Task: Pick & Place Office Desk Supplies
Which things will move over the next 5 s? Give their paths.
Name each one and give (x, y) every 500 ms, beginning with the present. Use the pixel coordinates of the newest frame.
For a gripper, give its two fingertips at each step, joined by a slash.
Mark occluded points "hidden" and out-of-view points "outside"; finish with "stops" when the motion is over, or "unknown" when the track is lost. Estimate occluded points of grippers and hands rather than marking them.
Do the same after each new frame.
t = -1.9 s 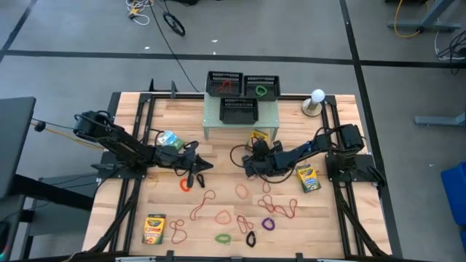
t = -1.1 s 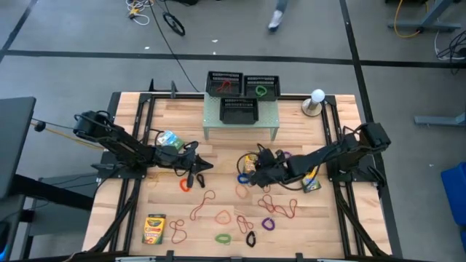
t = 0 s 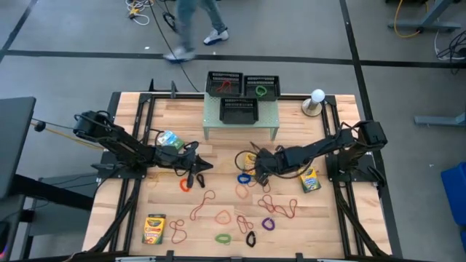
yellow crayon box: (251, 164) (247, 164) (244, 165) (243, 166) (243, 167) (245, 166) (250, 162) (253, 159) (255, 155) stops
robot's right gripper: (263, 166)/(263, 166) (249, 172)/(250, 171) (251, 159)/(256, 155) (250, 162)/(256, 158) (253, 162)/(254, 161) (254, 161)/(254, 161) (254, 157)/(254, 157) (254, 156)/(254, 156) (254, 154)/(254, 154) (251, 157)/(251, 157) (252, 169)/(252, 169)

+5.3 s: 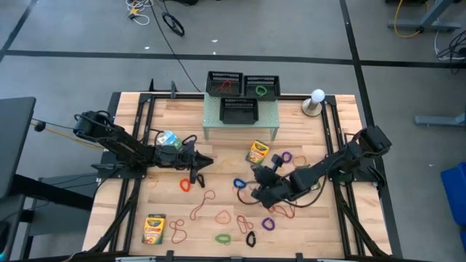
yellow crayon box: (258, 152) (258, 152) (254, 155) (248, 165) (249, 166) (249, 167) (248, 166) (249, 161) (258, 158) stops
robot's left gripper: (213, 160)/(214, 162) (213, 160)/(214, 162) (213, 160)/(214, 162) (213, 160)/(214, 162) (213, 161)/(214, 162) (213, 161)/(214, 162) (214, 160)/(214, 162) (215, 162)/(216, 163) (224, 166)/(225, 175) (226, 177)/(226, 184) (226, 178)/(226, 185)
robot's right gripper: (253, 168)/(253, 168) (258, 154)/(258, 154) (257, 159)/(257, 159) (249, 168)/(250, 166) (256, 160)/(261, 156) (256, 162)/(260, 159) (255, 161)/(255, 161) (255, 156)/(255, 156) (253, 160)/(253, 159) (263, 163)/(263, 162) (268, 155)/(274, 152)

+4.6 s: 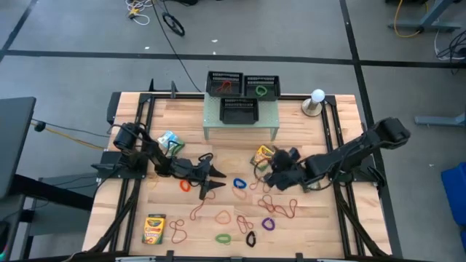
yellow crayon box: (262, 157) (258, 160) (253, 164) (248, 166) (248, 165) (245, 167) (245, 167) (245, 167) (245, 167) (243, 168) (241, 169)
robot's left gripper: (226, 177)/(226, 184) (226, 178)/(226, 185) (226, 179)/(226, 185) (226, 179)/(226, 185) (226, 178)/(226, 184) (226, 168)/(228, 176) (235, 161)/(238, 173) (238, 168)/(238, 174) (238, 168)/(238, 173) (238, 169)/(238, 174) (234, 170)/(233, 175)
robot's right gripper: (268, 161)/(269, 161) (268, 153)/(275, 149) (259, 161)/(264, 158) (256, 163)/(262, 160) (257, 162)/(257, 161) (252, 162)/(252, 162) (249, 161)/(249, 161) (249, 164)/(249, 164) (246, 167)/(249, 162) (246, 166)/(253, 156) (240, 165)/(248, 153)

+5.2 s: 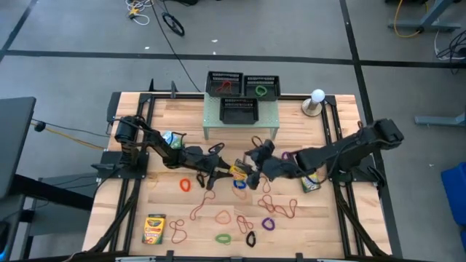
yellow crayon box: (240, 170) (240, 172) (238, 173) (237, 172) (241, 167) (246, 163) (247, 161) (248, 160) (247, 161) (245, 161) (241, 159)
robot's left gripper: (234, 170)/(233, 175) (233, 171)/(232, 177) (233, 171)/(233, 176) (230, 164)/(229, 172) (211, 149)/(211, 160) stops
robot's right gripper: (238, 165)/(244, 153) (242, 169)/(248, 156) (240, 178)/(244, 169) (239, 175)/(241, 171) (239, 161)/(242, 157) (253, 161)/(257, 159) (247, 161)/(254, 158) (245, 160)/(254, 155) (248, 158)/(257, 153) (247, 161)/(253, 157) (242, 159)/(245, 157)

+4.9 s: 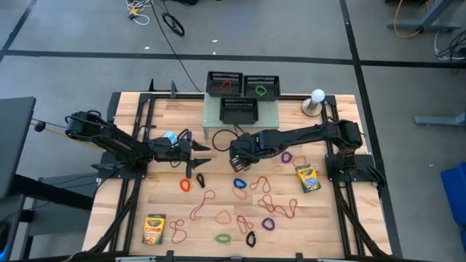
yellow crayon box: (242, 161) (238, 149) (248, 107) (248, 107) (249, 108) stops
robot's right gripper: (244, 160)/(249, 157) (240, 145)/(244, 143) (252, 103)/(257, 103) (249, 105)/(254, 104) (250, 105)/(255, 104) (250, 106)/(256, 105) (252, 107)/(257, 106) (251, 105)/(259, 104) (249, 105)/(258, 103) (249, 103)/(254, 102) (251, 101)/(256, 101)

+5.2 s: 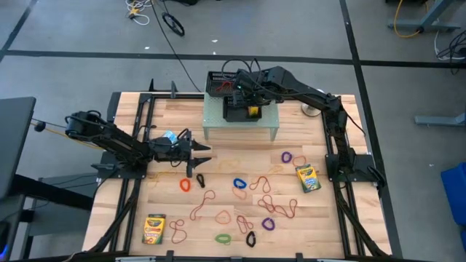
robot's right gripper: (252, 101)/(257, 101) (251, 101)/(258, 100) (250, 97)/(262, 94) (245, 110)/(248, 107) (224, 144)/(224, 144) (232, 164)/(232, 164) (243, 176)/(247, 171) (241, 194)/(246, 186) (242, 196)/(247, 189) (245, 194)/(249, 188) (266, 223)/(267, 215)

